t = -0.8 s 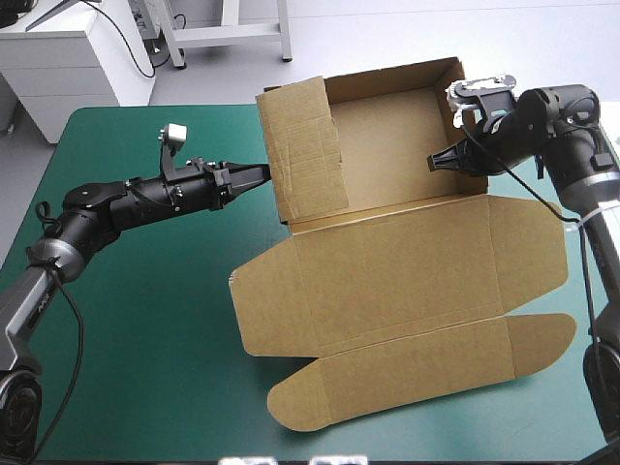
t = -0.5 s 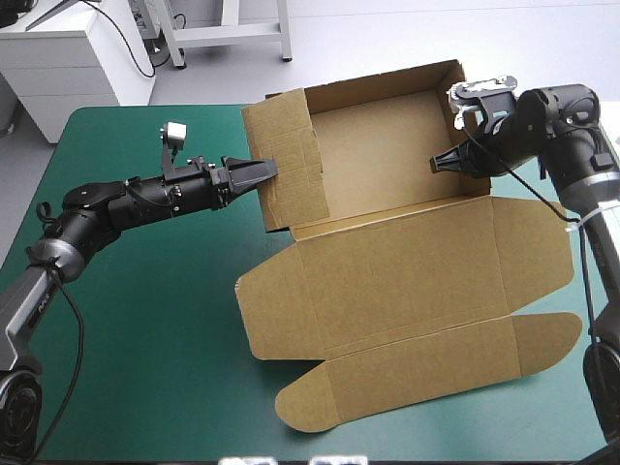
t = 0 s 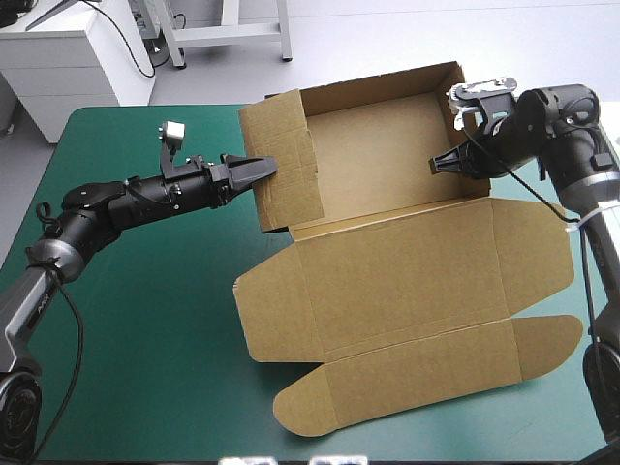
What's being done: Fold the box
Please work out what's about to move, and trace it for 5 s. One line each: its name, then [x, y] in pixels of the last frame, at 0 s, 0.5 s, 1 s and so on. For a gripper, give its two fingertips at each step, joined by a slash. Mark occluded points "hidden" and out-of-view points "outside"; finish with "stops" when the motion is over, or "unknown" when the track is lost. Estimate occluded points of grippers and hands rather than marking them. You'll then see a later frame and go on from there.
brown cardboard box: [397, 251] [383, 243] [376, 242] [369, 241] [366, 244] [353, 255] [357, 281] [360, 304] [357, 310] [349, 307] [336, 304]
left gripper: [275, 162]/[277, 169] [293, 171]/[294, 177] [288, 174]/[283, 180] [283, 177]/[271, 183] [265, 184]/[252, 190] [258, 191]/[247, 196] [268, 211]/[259, 214] [275, 229]/[267, 229] [275, 233]/[267, 233] [286, 205]/[266, 205] [285, 163]/[244, 164]
right gripper: [461, 161]/[470, 161] [445, 158]/[454, 158] [435, 160]/[444, 160] [425, 163]/[434, 163] [425, 166]/[434, 166] [421, 182]/[430, 182] [426, 210]/[434, 210] [429, 234]/[437, 234] [425, 245]/[438, 244] [410, 223]/[439, 223] [396, 190]/[441, 190]

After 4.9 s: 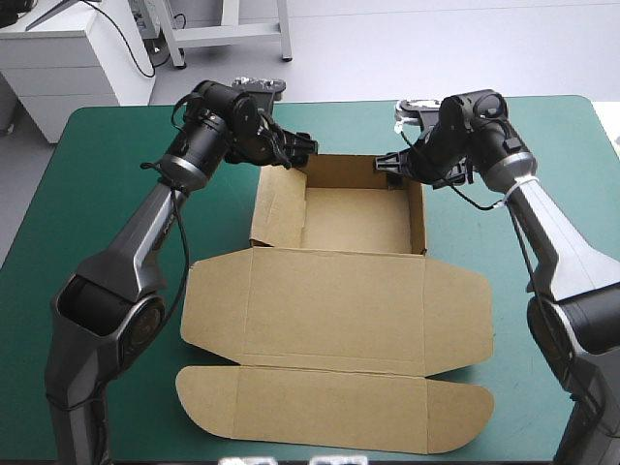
brown cardboard box: [336, 304] [336, 304] [336, 303] [337, 304] [352, 299] [405, 271] [458, 242] [502, 219] [513, 217] [523, 215] [523, 216]
left gripper: [304, 161]/[263, 161] [236, 170]/[194, 172] [175, 198]/[133, 200] [153, 298]/[126, 294] [147, 333]/[142, 333] [144, 333]/[139, 332] [142, 333]/[136, 331] [139, 333]/[134, 331] stops
right gripper: [394, 185]/[439, 185] [401, 203]/[446, 203] [405, 222]/[450, 222] [402, 241]/[439, 242] [426, 239]/[435, 239] [482, 220]/[492, 220] [539, 200]/[548, 201] [585, 185]/[594, 187] [599, 193]/[606, 196] [616, 200]/[618, 204] outside

